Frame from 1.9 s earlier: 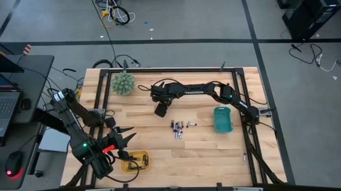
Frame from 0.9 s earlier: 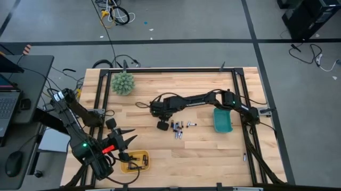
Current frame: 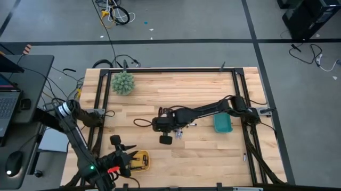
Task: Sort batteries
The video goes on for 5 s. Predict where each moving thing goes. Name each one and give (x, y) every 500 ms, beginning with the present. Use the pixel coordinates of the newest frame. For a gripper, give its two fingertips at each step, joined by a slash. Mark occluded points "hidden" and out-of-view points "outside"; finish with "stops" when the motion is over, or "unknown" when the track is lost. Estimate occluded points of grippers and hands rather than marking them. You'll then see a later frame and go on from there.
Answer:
robot's left gripper: (136, 145)/(138, 150) (138, 144)/(140, 149) (126, 148)/(127, 154) (128, 146)/(130, 151) (134, 141)/(136, 146) (146, 128)/(149, 132) (176, 141)/(175, 145) (162, 130)/(162, 135) (154, 120)/(155, 124) (154, 117)/(156, 121) (155, 117)/(156, 121)
robot's right gripper: (161, 129)/(161, 129) (153, 140)/(153, 140) (141, 160)/(141, 160) (141, 160)/(141, 157) (157, 134)/(157, 131) (176, 125)/(177, 121) (180, 124)/(180, 121) (181, 122)/(181, 119) (180, 117)/(180, 114) (179, 121)/(180, 118) (171, 123)/(172, 119)

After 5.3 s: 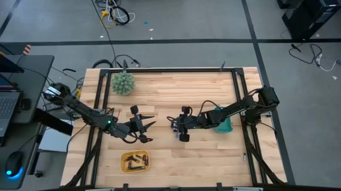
black and copper battery: (172, 124) (172, 124) (172, 124) (172, 124) (172, 124) (172, 124) (172, 124) (171, 121) (169, 117) (170, 120) (171, 123)
robot's left gripper: (154, 117)/(156, 121) (154, 117)/(156, 121) (154, 117)/(156, 121) (154, 116)/(156, 121) (154, 116)/(156, 121) (154, 116)/(156, 121) (154, 116)/(156, 121) (155, 117)/(156, 121) (158, 122)/(158, 127) (161, 115)/(162, 119) (164, 120)/(163, 125)
robot's right gripper: (172, 127)/(173, 121) (171, 128)/(172, 119) (171, 127)/(173, 118) (171, 127)/(173, 118) (171, 127)/(173, 118) (171, 126)/(172, 119) (171, 126)/(172, 119) (170, 125)/(171, 119) (169, 121)/(169, 113) (171, 119)/(172, 111) (170, 122)/(171, 116)

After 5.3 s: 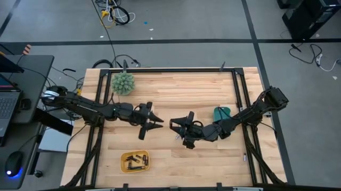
black and copper battery: (171, 124) (170, 124) (170, 122) (169, 120) (169, 119) (169, 119) (169, 118) (169, 117) (170, 117) (170, 118) (158, 133)
robot's left gripper: (164, 122)/(163, 126) (164, 117)/(163, 122) (167, 119)/(166, 124) (169, 117)/(168, 124) (170, 115)/(169, 122) (171, 115)/(171, 122) (171, 113)/(171, 119) (171, 115)/(171, 118) (171, 115)/(171, 117) (171, 116)/(171, 118) (167, 123)/(166, 125)
robot's right gripper: (171, 127)/(171, 121) (170, 126)/(171, 121) (170, 125)/(170, 119) (169, 122)/(170, 117) (169, 122)/(170, 117) (169, 122)/(170, 116) (169, 122)/(170, 116) (169, 122)/(170, 116) (169, 121)/(170, 115) (170, 120)/(172, 112) (176, 118)/(179, 111)

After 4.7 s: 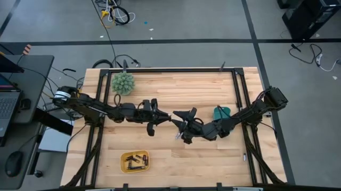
black and copper battery: (170, 118) (150, 143) (138, 158) stops
robot's left gripper: (171, 116)/(171, 118) (156, 146)/(155, 147) (137, 155)/(137, 155) (134, 155)/(134, 156) (134, 155)/(134, 159) (141, 154)/(140, 158) (156, 132)/(155, 136) (161, 123)/(160, 127) (164, 115)/(164, 120) (165, 112)/(165, 117) (165, 112)/(165, 117)
robot's right gripper: (172, 120)/(174, 113) (178, 118)/(181, 112) (176, 119)/(179, 112) (175, 117)/(178, 110) (175, 117)/(178, 109) (180, 109)/(185, 103) (186, 98)/(190, 93) (198, 96)/(203, 90) (197, 136)/(196, 128) (234, 148)/(237, 144) (240, 154)/(243, 151)

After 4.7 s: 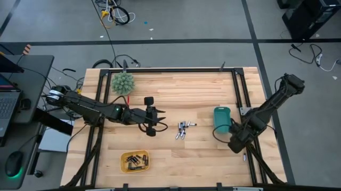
robot's right gripper: (241, 148)/(244, 145) (243, 159)/(246, 156) (244, 157)/(248, 155) (245, 163)/(249, 161) (242, 158)/(246, 156) (238, 156)/(242, 154) (234, 155)/(238, 153) (219, 150)/(223, 148) (218, 147)/(220, 145) (216, 162)/(217, 159) (215, 162)/(216, 158)

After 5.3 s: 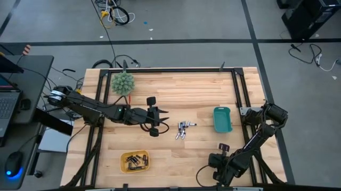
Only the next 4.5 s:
robot's right gripper: (214, 160)/(214, 160) (214, 148)/(214, 148) (219, 118)/(219, 118) (220, 115)/(220, 115) (218, 116)/(220, 116) (216, 115)/(218, 114) (201, 118)/(202, 116) (191, 124)/(192, 120) (191, 125)/(191, 121) (193, 126)/(193, 122)

